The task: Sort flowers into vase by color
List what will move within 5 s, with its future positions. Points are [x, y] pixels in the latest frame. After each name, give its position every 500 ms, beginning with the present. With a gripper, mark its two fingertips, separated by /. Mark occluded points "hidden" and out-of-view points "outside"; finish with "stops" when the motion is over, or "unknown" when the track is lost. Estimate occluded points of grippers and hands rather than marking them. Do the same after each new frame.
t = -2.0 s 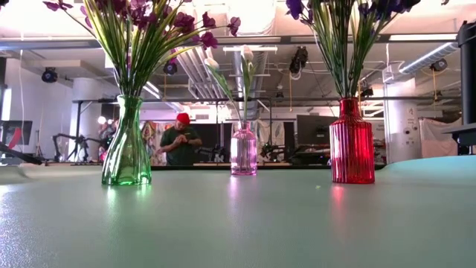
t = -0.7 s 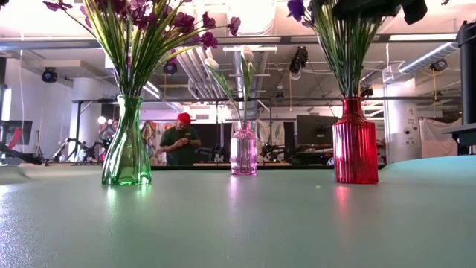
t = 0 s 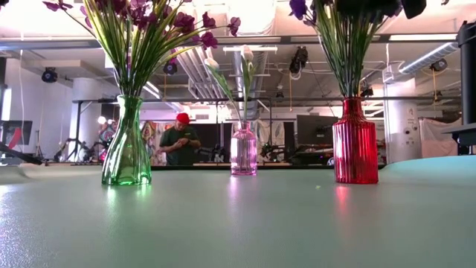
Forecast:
robot's right gripper: [333, 7]/[336, 9] [340, 32]/[341, 32] [340, 37]/[342, 38] [334, 18]/[340, 25] [340, 17]/[342, 20] [338, 32]/[340, 33] [331, 2]/[337, 11] outside outside outside outside

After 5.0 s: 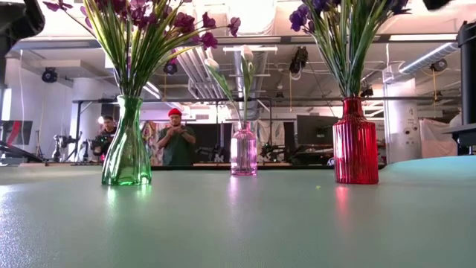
robot's left gripper: outside outside outside [12, 2]/[12, 2] [55, 22]/[55, 22] [63, 26]/[63, 26] [82, 46]/[82, 46] [98, 58]/[98, 58] [109, 67]/[109, 67] stops
robot's right gripper: outside outside outside outside outside outside outside [394, 25]/[392, 26] [378, 36]/[377, 37] [382, 32]/[380, 33] [383, 64]/[381, 66]

